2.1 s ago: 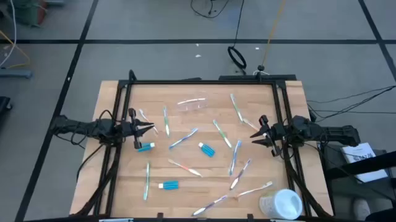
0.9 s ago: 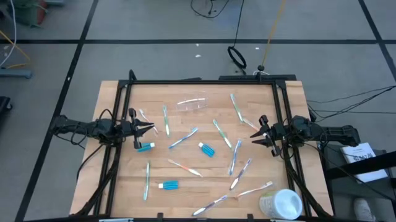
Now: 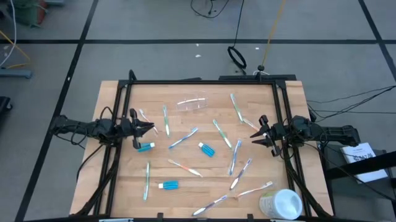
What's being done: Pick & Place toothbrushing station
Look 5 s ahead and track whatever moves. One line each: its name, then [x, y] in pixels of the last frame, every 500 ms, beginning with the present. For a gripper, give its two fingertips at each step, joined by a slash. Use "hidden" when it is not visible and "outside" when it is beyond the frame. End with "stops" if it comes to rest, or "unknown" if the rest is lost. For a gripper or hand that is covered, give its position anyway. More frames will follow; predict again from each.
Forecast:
pink toothbrush: [148, 121] [148, 121] [148, 121] [148, 121] [148, 121] [148, 120] [152, 117] [160, 107] [173, 90] [184, 87] [185, 90]
robot's left gripper: [154, 124]/[154, 126] [152, 114]/[153, 117] [158, 109]/[163, 114] [142, 118]/[147, 117] [140, 118]/[144, 115] [139, 116]/[144, 114] [149, 111]/[149, 111] [163, 87]/[163, 87] [178, 82]/[178, 82] [189, 82]/[189, 82] [187, 86]/[188, 86]
robot's right gripper: [251, 143]/[249, 139] [252, 126]/[252, 122] [260, 108]/[261, 105] [261, 106]/[263, 102] [261, 106]/[263, 102] [261, 106]/[262, 103] [259, 106]/[261, 103] [257, 108]/[259, 105] [257, 108]/[258, 105] [263, 104]/[265, 101] [259, 107]/[260, 104]

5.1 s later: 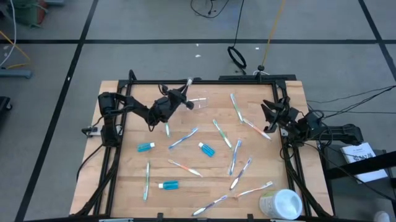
robot's left gripper: [186, 86]/[188, 87] [184, 87]/[187, 89] [174, 91]/[178, 93] [172, 96]/[176, 99] [176, 98]/[179, 101] stops
robot's right gripper: [259, 107]/[261, 104] [261, 116]/[261, 112] [257, 121]/[257, 117] [230, 128]/[230, 124] [204, 144]/[203, 140] [195, 141]/[195, 138] [187, 149]/[186, 146] [195, 143]/[194, 139] [199, 145]/[200, 138] [202, 145]/[203, 138] [197, 150]/[199, 143]

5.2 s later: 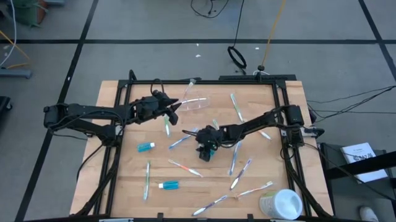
small teal bottle: [207, 149] hidden hidden hidden hidden [190, 94] [191, 95] [191, 99] stops
robot's right gripper: [199, 150]/[200, 143] [203, 148]/[204, 142] [205, 147]/[205, 144] [201, 139]/[201, 135] [186, 100]/[188, 96] [183, 90]/[184, 87] [185, 92]/[187, 89] [185, 92]/[187, 89] [189, 94]/[192, 90] [214, 111]/[216, 108] [212, 131]/[214, 127]

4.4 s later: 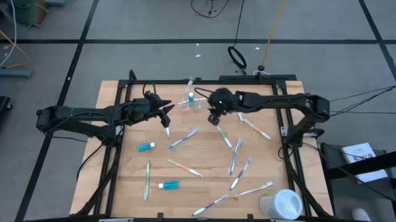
green toothbrush: [222, 134] [222, 134] [222, 134] [224, 133] [225, 133] [220, 122] [211, 104] [202, 86] [198, 83] stops
robot's right gripper: [209, 109]/[211, 105] [215, 126]/[217, 122] [213, 131]/[215, 127] [217, 127]/[219, 124] [218, 131]/[220, 128] [207, 123]/[207, 123] [206, 95]/[206, 95] [200, 81]/[200, 81] [196, 77]/[196, 77] stops

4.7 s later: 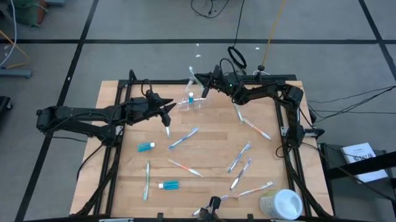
pink toothbrush: [186, 91] [186, 91] [186, 91] [190, 92] [196, 95] stops
small teal bottle: [191, 99] [191, 99] [191, 99] [194, 101] [202, 107] stops
green toothbrush: [197, 80] [199, 85] [200, 90] [205, 93] [210, 96] stops
green toothbrush: [166, 121] [166, 121] [166, 121] [166, 121] [166, 121] [166, 121] [166, 121] [166, 121] [166, 121] [162, 120] [183, 96]
clear plastic toothbrush holder: [194, 102] [194, 102] [194, 102] [197, 104] [201, 107] stops
robot's left gripper: [173, 100]/[176, 103] [173, 100]/[176, 103] [173, 100]/[176, 103] [172, 105]/[175, 108] [173, 107]/[175, 110] [173, 109]/[176, 113] [162, 113]/[165, 114] [162, 115]/[166, 115] [162, 115]/[166, 116] [165, 112]/[166, 112] [183, 90]/[183, 91]
robot's right gripper: [195, 74]/[195, 74] [195, 82]/[195, 82] [195, 87]/[195, 87] [204, 90]/[204, 90] [211, 92]/[212, 91] [217, 100]/[219, 97] [219, 117]/[220, 114] stops

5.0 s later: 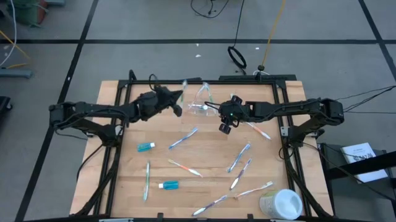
orange toothbrush: [257, 129] [257, 129] [257, 129] [257, 129] [257, 129] [257, 129] [257, 129] [257, 129] [256, 129] [242, 118] [227, 107]
robot's left gripper: [183, 90]/[183, 91] [188, 86]/[188, 86] [187, 92]/[187, 92] [185, 92]/[189, 95] [177, 95]/[181, 99] [178, 99]/[182, 104] [179, 100]/[182, 105] [180, 99]/[184, 104] [181, 100]/[184, 105] [181, 100]/[184, 104] [183, 95]/[187, 100]
robot's right gripper: [219, 116]/[221, 112] [219, 116]/[220, 112] [220, 117]/[221, 113] [224, 120]/[226, 116] [248, 128]/[251, 125] [243, 140]/[246, 137] [249, 132]/[251, 129] [249, 124]/[251, 121] [250, 125]/[251, 125] [241, 126]/[241, 126] [212, 100]/[212, 100]

